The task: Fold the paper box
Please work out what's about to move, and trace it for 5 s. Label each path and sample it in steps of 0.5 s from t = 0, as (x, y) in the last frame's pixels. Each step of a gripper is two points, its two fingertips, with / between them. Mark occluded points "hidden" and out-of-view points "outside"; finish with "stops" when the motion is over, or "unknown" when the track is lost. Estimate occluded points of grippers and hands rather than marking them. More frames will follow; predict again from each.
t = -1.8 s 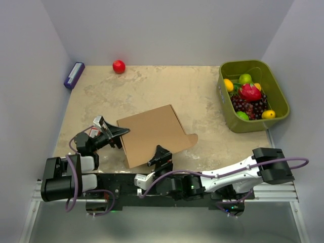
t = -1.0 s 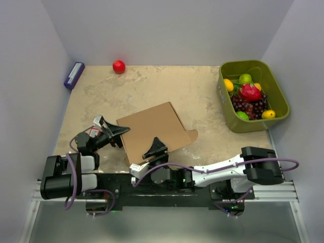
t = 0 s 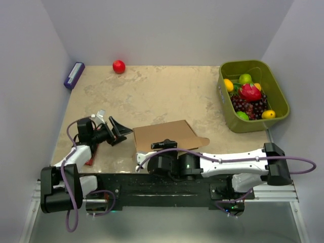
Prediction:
brown cardboard box: (165, 140) (165, 139) (165, 133) (166, 130) (165, 130) (162, 128) (159, 126) (159, 125) stops
robot's left gripper: (126, 137)/(132, 130) (110, 115)/(122, 114) (125, 117)/(136, 128) (123, 115)/(134, 126) (131, 120)/(136, 124) (133, 117)/(133, 117) (132, 112)/(132, 112) (131, 113)/(131, 113) (132, 112)/(132, 112) (133, 110)/(133, 110) (134, 110)/(134, 110)
robot's right gripper: (165, 152)/(166, 139) (166, 143)/(169, 129) (165, 137)/(169, 124) (162, 136)/(165, 124) (161, 136)/(165, 123) (156, 133)/(163, 116) (170, 118)/(187, 104) (185, 128)/(199, 119) (193, 125)/(197, 123) (191, 119)/(191, 119) (192, 118)/(192, 118)

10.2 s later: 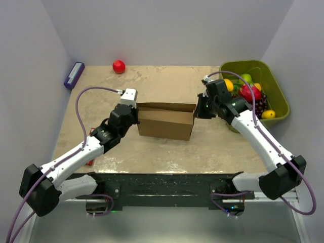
robot's left gripper: (138, 111)/(138, 111) (138, 111)/(138, 111) (138, 111)/(138, 111) (138, 111)/(138, 111) (138, 111)/(138, 111) (139, 112)/(139, 112) (139, 113)/(142, 114) (137, 117)/(149, 121) (135, 121)/(148, 126) (131, 106)/(141, 108) (135, 102)/(141, 102)
robot's right gripper: (195, 115)/(195, 115) (194, 118)/(194, 118) (191, 122)/(195, 122) (192, 109)/(208, 113) (190, 108)/(203, 113) (191, 112)/(198, 116) (192, 114)/(197, 117) stops

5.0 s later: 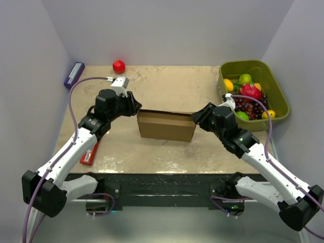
robot's left gripper: (136, 104)/(141, 104) (138, 111)/(141, 111) (138, 111)/(141, 112) (137, 111)/(140, 112) (137, 113)/(140, 113) (132, 111)/(139, 112) (133, 114)/(139, 114) (136, 116)/(140, 116) stops
robot's right gripper: (193, 115)/(198, 118) (192, 116)/(199, 120) (191, 108)/(204, 113) (193, 115)/(202, 118) (193, 118)/(199, 121) (193, 119)/(199, 121) (193, 119)/(199, 121) (193, 119)/(199, 121) (196, 120)/(203, 122) (198, 120)/(202, 121) (196, 119)/(199, 120)

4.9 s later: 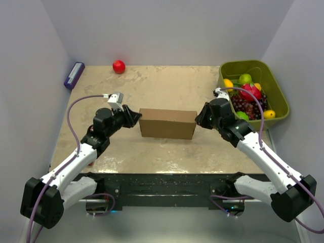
brown cardboard box: (168, 124) (168, 123) (168, 122) (168, 121) (168, 121) (168, 121) (169, 119) (171, 115) (168, 117) (164, 128) (163, 147)
robot's left gripper: (138, 115)/(141, 115) (138, 115)/(140, 115) (138, 115)/(141, 115) (138, 115)/(141, 115) (138, 115)/(141, 115) (139, 115)/(141, 116) (143, 112)/(145, 113) (145, 106)/(147, 106) (140, 107)/(143, 108) (134, 123)/(146, 127) (123, 128)/(139, 129)
robot's right gripper: (197, 120)/(200, 120) (196, 113)/(201, 115) (195, 111)/(199, 113) (195, 109)/(197, 110) (196, 110)/(197, 110) (196, 109)/(199, 110) (193, 111)/(199, 113) (194, 107)/(199, 108) (188, 107)/(194, 108) (182, 125)/(196, 124) (185, 123)/(201, 120)

